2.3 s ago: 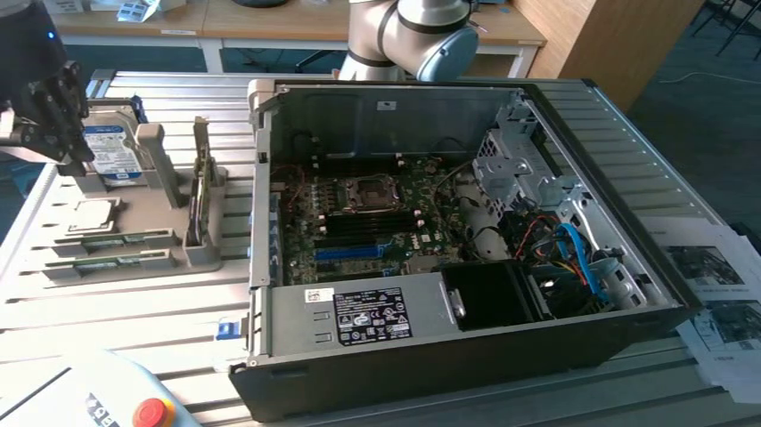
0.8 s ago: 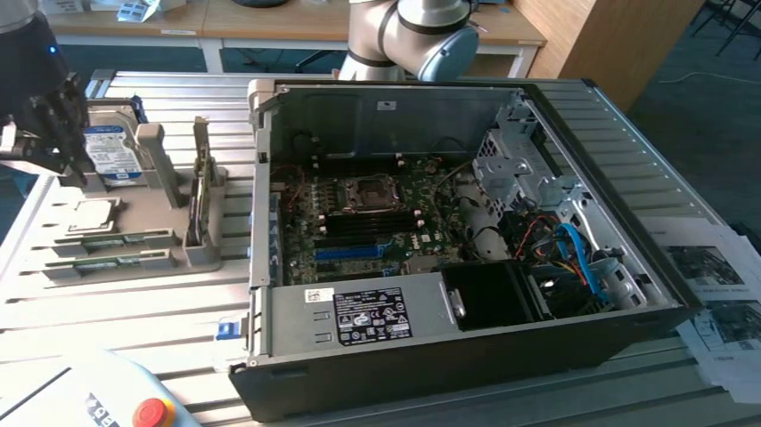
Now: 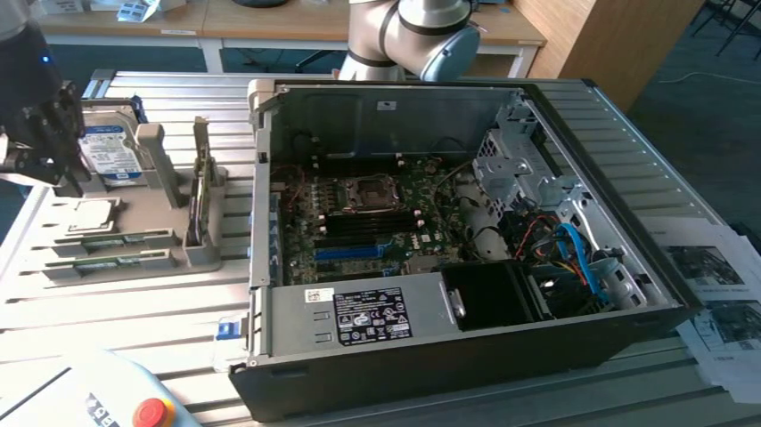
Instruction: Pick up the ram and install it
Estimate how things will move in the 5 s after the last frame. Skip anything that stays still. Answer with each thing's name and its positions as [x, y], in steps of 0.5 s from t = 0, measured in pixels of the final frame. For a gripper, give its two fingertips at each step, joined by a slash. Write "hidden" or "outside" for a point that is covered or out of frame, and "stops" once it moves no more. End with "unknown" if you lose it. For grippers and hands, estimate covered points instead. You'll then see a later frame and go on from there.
gripper: [102, 187]/[93, 199] [101, 188]/[92, 200] [104, 193]/[95, 204] [106, 198]/[98, 210] [109, 204]/[101, 216] [112, 209]/[104, 221] [114, 214]/[106, 226] [115, 216]/[107, 228] [114, 218]/[106, 230] [112, 223]/[103, 235] [111, 224]/[103, 236]

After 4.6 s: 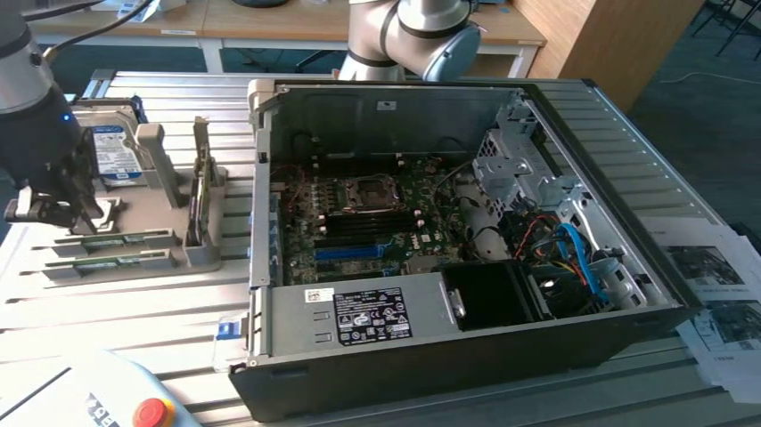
gripper: [111, 224]/[103, 236] [111, 224]/[103, 236] [111, 224]/[103, 237] [112, 226]/[104, 238] [113, 229]/[106, 241] [116, 234]/[108, 246] [118, 238]/[111, 250] stops

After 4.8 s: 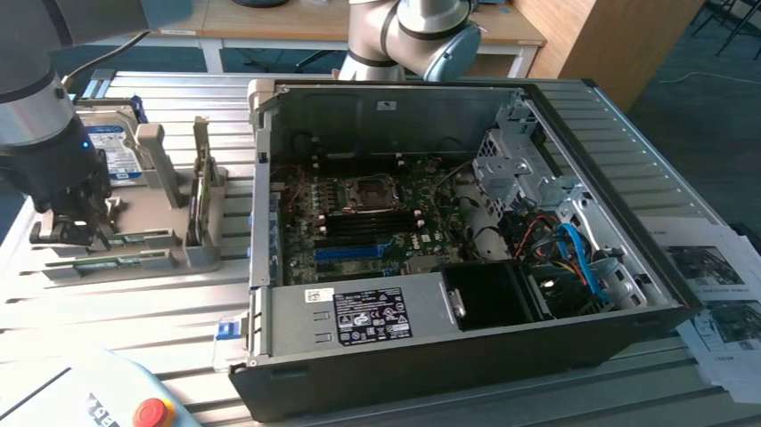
gripper: [122, 240]/[115, 252] [123, 243]/[115, 255] [123, 246]/[116, 258] [123, 246]/[117, 258] [124, 248]/[118, 260] [126, 248]/[120, 261] [129, 248]/[123, 261] [130, 250]/[124, 262] stops

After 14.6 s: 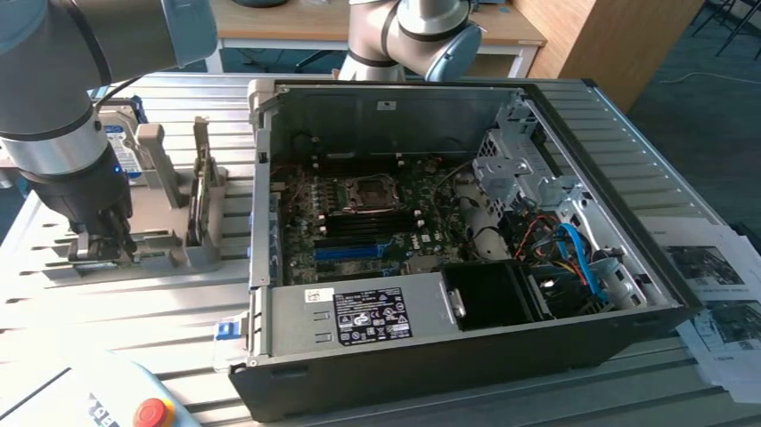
green RAM stick: [108, 262] [108, 262] [108, 262] [108, 261] [108, 261] [106, 258] [104, 255] [103, 253] [100, 249] [94, 242] [86, 232]
gripper: [140, 260]/[137, 266] [140, 260]/[137, 266] [139, 262]/[138, 264] [139, 262]/[138, 263] [139, 262]/[138, 263] [139, 262]/[138, 263] [137, 259]/[137, 261] [135, 255]/[134, 256] [131, 248]/[131, 249] [126, 240]/[126, 241] [121, 229]/[120, 231]

